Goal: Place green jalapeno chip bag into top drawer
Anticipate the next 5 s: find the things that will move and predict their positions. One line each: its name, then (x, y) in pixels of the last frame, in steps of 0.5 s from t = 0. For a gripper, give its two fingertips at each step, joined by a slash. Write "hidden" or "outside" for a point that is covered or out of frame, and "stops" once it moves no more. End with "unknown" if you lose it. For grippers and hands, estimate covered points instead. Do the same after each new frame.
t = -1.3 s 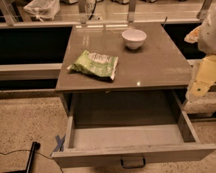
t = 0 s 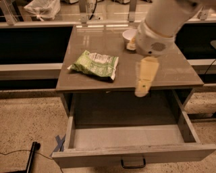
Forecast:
green jalapeno chip bag: (94, 66) (94, 66) (94, 66) (94, 66) (94, 66) (94, 66) (93, 65) (91, 64) (88, 63) (85, 61) (85, 57)
robot gripper with yellow fingers: (140, 95)/(128, 47) (112, 92)/(102, 49) (102, 90)/(92, 49) (100, 86)/(92, 45) (100, 77)/(94, 41) (98, 78)/(94, 45) (96, 76)/(94, 51) (94, 72)/(93, 58) (91, 68)/(91, 59) (90, 63)/(89, 56) (92, 59)/(90, 51)

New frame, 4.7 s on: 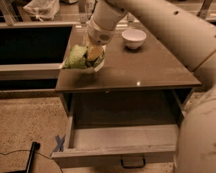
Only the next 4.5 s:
green jalapeno chip bag: (84, 58) (90, 60) (104, 69) (121, 83) (123, 87) (129, 109) (134, 121) (134, 124) (133, 126) (131, 136)
robot gripper with yellow fingers: (89, 60)/(88, 53) (97, 62)/(96, 54) (113, 72)/(112, 61) (131, 86)/(131, 73) (133, 91)/(134, 78) (138, 115)/(140, 104) (142, 129)/(143, 119) (141, 130)/(142, 121) (137, 130)/(140, 119) (133, 137)/(142, 113)

